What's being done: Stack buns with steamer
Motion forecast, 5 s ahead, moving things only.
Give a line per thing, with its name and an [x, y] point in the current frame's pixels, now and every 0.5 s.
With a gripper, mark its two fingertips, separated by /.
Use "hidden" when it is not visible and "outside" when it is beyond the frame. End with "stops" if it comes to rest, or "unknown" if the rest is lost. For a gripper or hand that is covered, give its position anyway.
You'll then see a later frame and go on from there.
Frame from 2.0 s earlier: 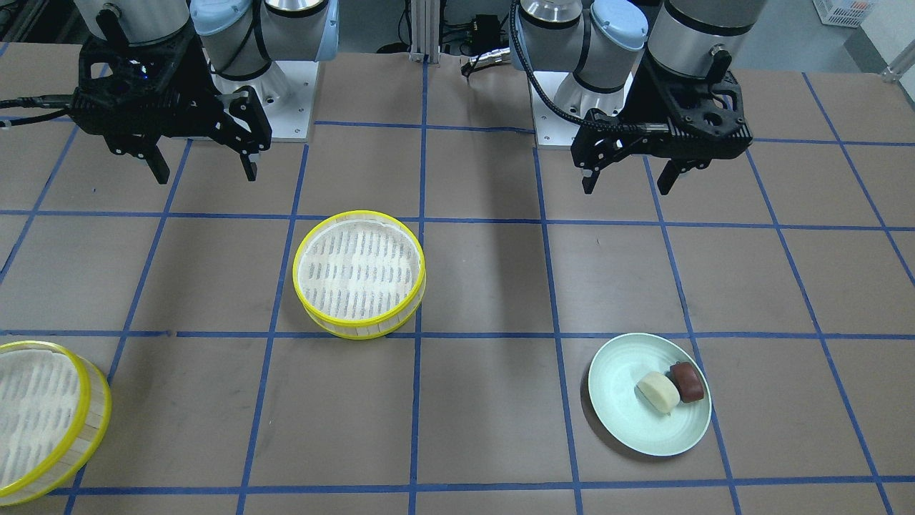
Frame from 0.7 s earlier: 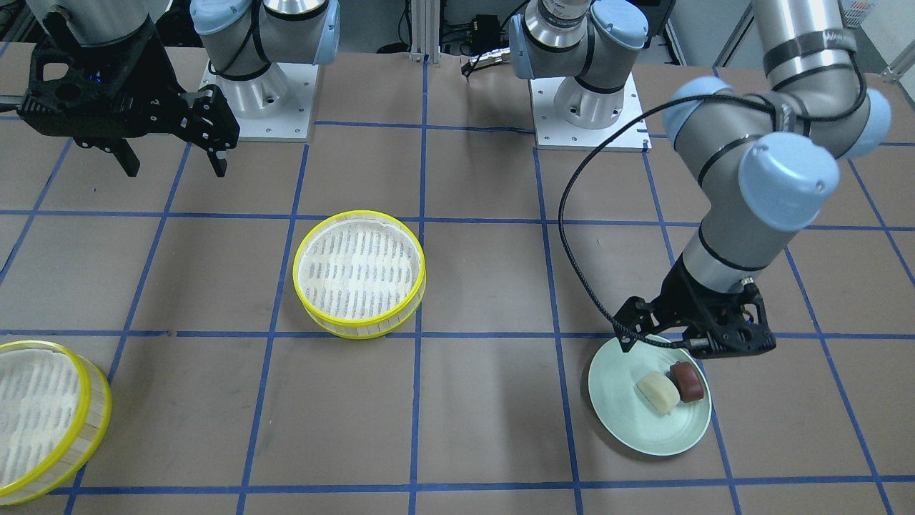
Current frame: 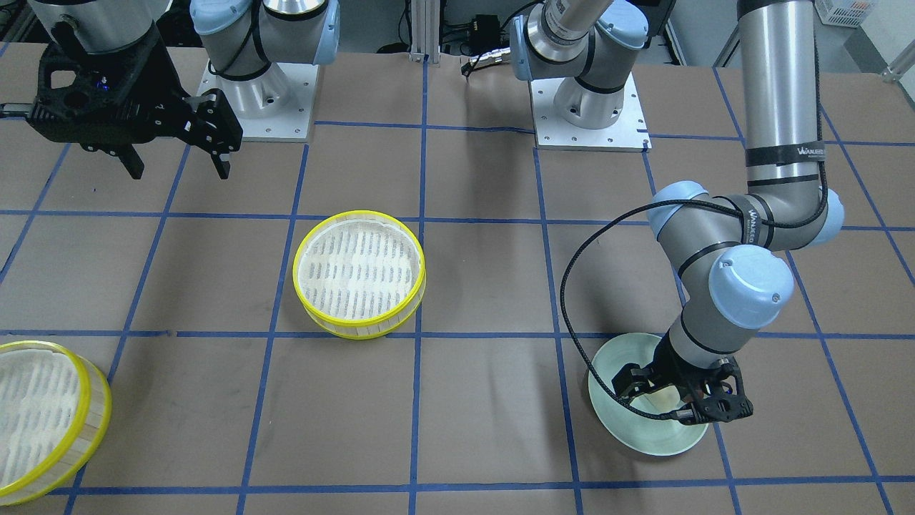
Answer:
white bun: [658, 392] [658, 392] [657, 390] [657, 385] [593, 356] [489, 312] [385, 268] [361, 244] [361, 237] [357, 231] [356, 229]
yellow-rimmed steamer tray: [27, 421] [27, 421] [27, 421] [27, 421] [27, 421] [27, 421] [27, 421] [27, 421] [28, 417] [37, 381] [38, 363]
robot's left gripper: [677, 394]/[624, 401] [673, 390]/[622, 398] [653, 394]/[634, 397] [648, 393]/[646, 394] [595, 370]/[593, 370] [427, 295]/[425, 296] [361, 254]/[359, 254] [365, 247]/[345, 250] [399, 248]/[344, 249] [500, 292]/[440, 293] [636, 312]/[578, 314]
robot's right gripper: [223, 175]/[143, 175] [225, 179]/[145, 179] [224, 180]/[145, 180] [224, 181]/[145, 181] [165, 203]/[82, 207] [38, 274]/outside outside outside outside outside outside

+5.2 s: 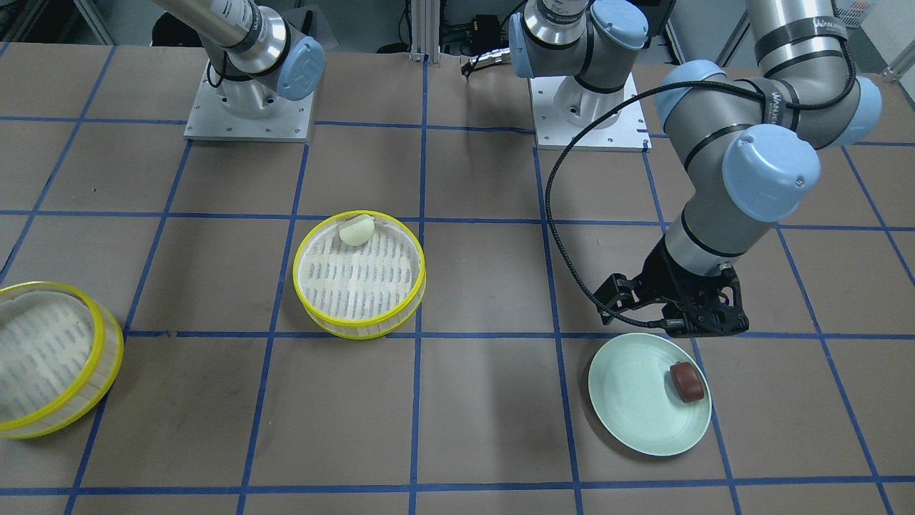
brown bun: [688, 381] [688, 381] [686, 382] [685, 384] [683, 385] [683, 386] [680, 386] [674, 385] [640, 360] [592, 322] [544, 284]
yellow-rimmed steamer tray: [37, 359] [102, 313] [193, 291] [289, 273] [354, 258] stops
robot's left gripper: [660, 317]/[603, 320] [698, 347]/[647, 355] [698, 369]/[650, 378] [691, 370]/[647, 380] [690, 374]/[654, 381] [693, 376]/[656, 383] [681, 378]/[661, 383] [674, 381]/[668, 382] [640, 358]/[634, 358] [597, 313]/[590, 314] [545, 274]/[539, 275]
robot's right gripper: outside [13, 324]/[6, 325] [160, 281]/[154, 281] [264, 262]/[259, 262] [289, 262]/[284, 262] [291, 258]/[286, 259] [292, 257]/[287, 258] [291, 259]/[286, 260] [288, 262]/[283, 263] [287, 265]/[280, 265] [300, 260]/[257, 265]

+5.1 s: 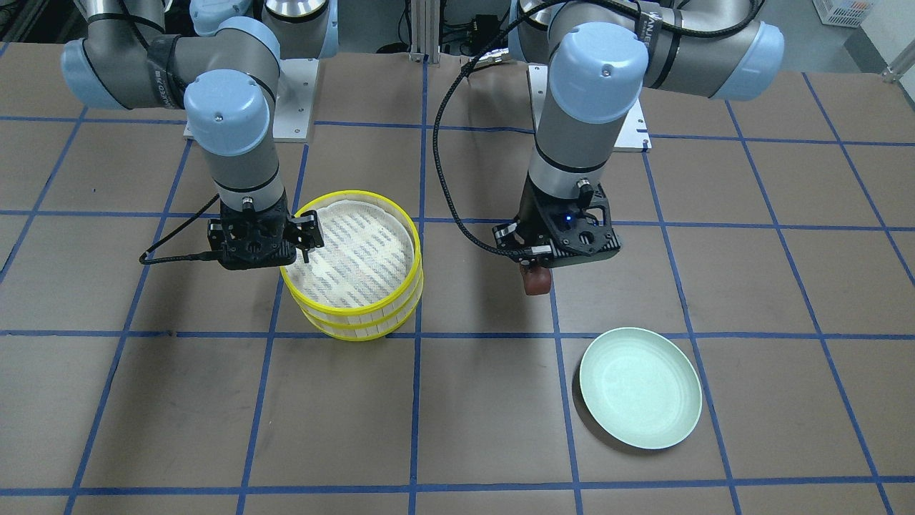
brown bun: [536, 278] [470, 254] [417, 237] [390, 236] [376, 239] stops
robot's left gripper: [534, 270]/[528, 271] [473, 245]/[468, 247] [404, 227]/[398, 228] [373, 232]/[364, 234] [391, 225]/[341, 235] [405, 226]/[349, 235] [483, 234]/[421, 240] [583, 216]/[518, 222] [633, 195]/[568, 206] [648, 194]/[582, 205] [653, 191]/[587, 204]
robot's right gripper: [302, 260]/[251, 265] [287, 252]/[218, 258] [261, 223]/[181, 227] [259, 223]/[180, 218] [267, 224]/[192, 215] stops

